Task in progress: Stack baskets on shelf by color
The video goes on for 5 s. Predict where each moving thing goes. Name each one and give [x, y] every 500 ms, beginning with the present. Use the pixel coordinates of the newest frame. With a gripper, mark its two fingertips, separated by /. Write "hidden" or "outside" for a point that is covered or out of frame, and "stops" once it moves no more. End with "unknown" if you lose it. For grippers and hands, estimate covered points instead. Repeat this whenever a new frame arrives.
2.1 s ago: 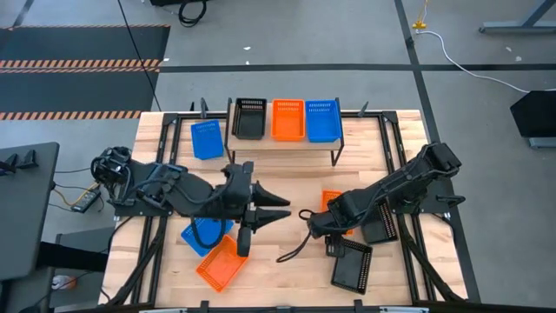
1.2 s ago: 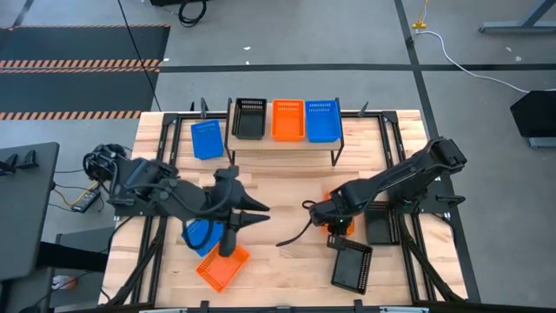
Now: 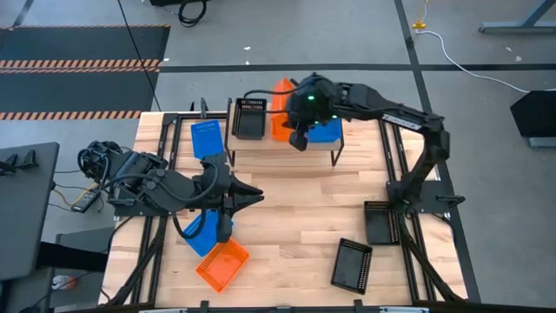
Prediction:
orange plastic basket: [288, 105] [288, 110] [288, 115] [289, 119] stops
robot's left gripper: [263, 193]/[264, 198] [261, 196]/[262, 200] [261, 197]/[261, 200] [261, 197]/[261, 200] [261, 197]/[261, 200] [261, 197]/[261, 199] [261, 191]/[261, 193] [243, 198]/[244, 202] [262, 187]/[263, 195] [269, 189]/[269, 199] [277, 181]/[276, 192]
robot's right gripper: [283, 126]/[283, 126] [285, 128]/[285, 128] [290, 129]/[291, 125] [289, 130]/[292, 123] [291, 128]/[293, 123] [292, 130]/[292, 129] [305, 133]/[306, 129] [324, 179]/[327, 170] [330, 209]/[333, 199] [347, 245]/[352, 235] [362, 281]/[368, 271]

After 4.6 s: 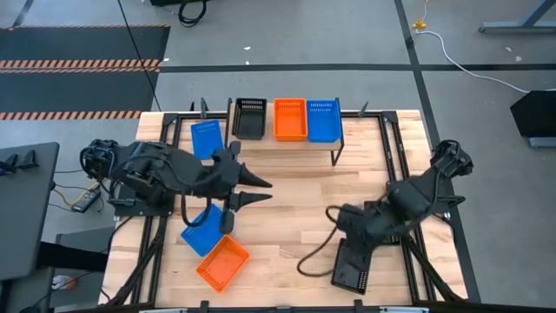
black plastic basket: [352, 266] [352, 266] [352, 266] [352, 266] [352, 266] [352, 266] [343, 256] [325, 237] [312, 228] [300, 220] [297, 218]
robot's left gripper: [272, 187]/[272, 197] [277, 181]/[277, 191] [277, 180]/[277, 191] [276, 184]/[275, 195] [274, 187]/[274, 196] [271, 189]/[271, 197] [271, 186]/[272, 194] [271, 183]/[272, 191] [281, 199]/[283, 207] [293, 227]/[294, 235] [299, 234]/[302, 241]
robot's right gripper: [350, 253]/[355, 243] [363, 289]/[369, 279] [373, 306]/[379, 296] [368, 271]/[373, 261] [356, 287]/[360, 277] [358, 278]/[360, 268] [338, 247]/[340, 238] [298, 218]/[299, 209] [301, 200]/[304, 191] [351, 219]/[354, 210] [379, 253]/[383, 243]

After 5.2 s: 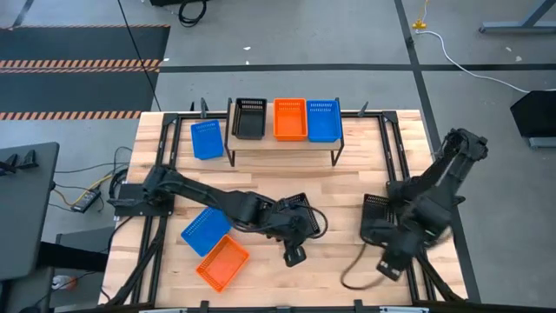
black plastic basket: [297, 218] [297, 218] [297, 218] [294, 220] [285, 217] [269, 189] [249, 145] [251, 117] stops
robot's left gripper: [303, 234]/[305, 240] [302, 242]/[305, 250] [301, 235]/[306, 248] [293, 236]/[295, 243] [288, 242]/[288, 243] [271, 214]/[271, 214] [249, 172]/[249, 172] [243, 141]/[243, 142] [241, 125]/[241, 126] [246, 130]/[246, 131] [242, 126]/[242, 127]
robot's right gripper: [392, 269]/[397, 259] [393, 273]/[399, 265] [392, 277]/[399, 270] [391, 282]/[398, 274] [384, 270]/[390, 262] [379, 258]/[385, 250] [370, 246]/[376, 238] [353, 228]/[360, 222] [347, 222]/[355, 216] stops

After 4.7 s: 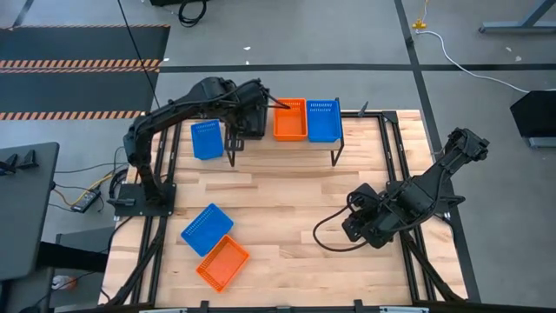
robot's left gripper: [244, 129]/[244, 129] [242, 127]/[242, 127] [243, 127]/[242, 130] [245, 124]/[245, 130] [248, 130]/[248, 136] [250, 131]/[250, 135] [259, 137]/[260, 140] [288, 170]/[288, 172] [289, 196]/[289, 197] [259, 209]/[259, 210] [224, 218]/[223, 219]
robot's right gripper: [346, 221]/[354, 214] [346, 221]/[354, 214] [346, 221]/[354, 214] [346, 221]/[354, 215] [345, 222]/[353, 216] [345, 222]/[353, 216] [343, 222]/[350, 215] [351, 239]/[356, 230] [373, 258]/[377, 249] [361, 272]/[367, 266] [361, 272]/[367, 266]

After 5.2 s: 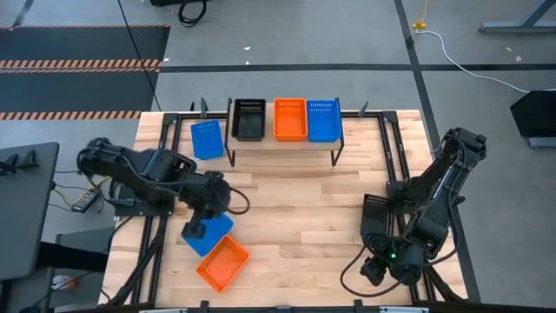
blue plastic basket: [207, 230] [207, 230] [207, 230] [207, 229] [207, 228] [221, 217] [255, 171] [278, 173] [280, 193] [282, 198] [287, 201]
robot's left gripper: [219, 218]/[218, 219] [188, 228]/[186, 234] [188, 241]/[180, 254] [193, 239]/[186, 250] [195, 246]/[194, 248] [208, 236]/[208, 237] [246, 195]/[246, 196] [264, 197]/[264, 197] [256, 210]/[256, 211] [256, 207]/[255, 207] [262, 210]/[262, 211]
robot's right gripper: [361, 273]/[367, 267] [361, 274]/[367, 268] [361, 276]/[367, 270] [361, 278]/[367, 272] [361, 278]/[367, 273] [358, 271]/[364, 266] [352, 263]/[358, 257] [337, 242]/[340, 235] [330, 186]/[335, 181] [304, 190]/[310, 187] [298, 199]/[303, 195]

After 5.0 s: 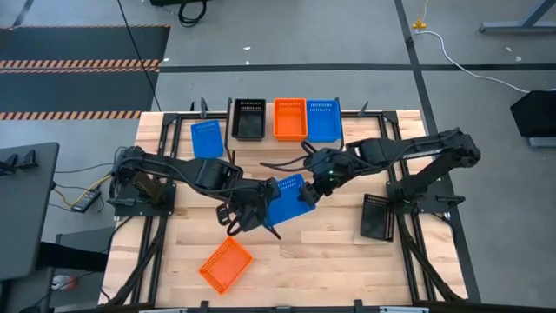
blue plastic basket: [287, 201] [289, 195] [291, 195] [298, 180] [308, 142] [323, 120] [334, 104] [331, 106] [331, 111] [329, 115] [328, 115]
robot's left gripper: [262, 210]/[262, 211] [268, 201]/[264, 205] [273, 189]/[268, 198] [268, 176]/[265, 187] [249, 163]/[249, 175] [251, 156]/[252, 167] [251, 148]/[253, 158] stops
robot's right gripper: [298, 199]/[303, 195] [302, 191]/[302, 191] [303, 190]/[303, 190] [311, 175]/[311, 175] [318, 136]/[318, 136] [336, 93]/[336, 93] [337, 89]/[338, 89] [331, 90]/[331, 90] [329, 95]/[329, 95] [327, 102]/[327, 102] [326, 100]/[326, 97]

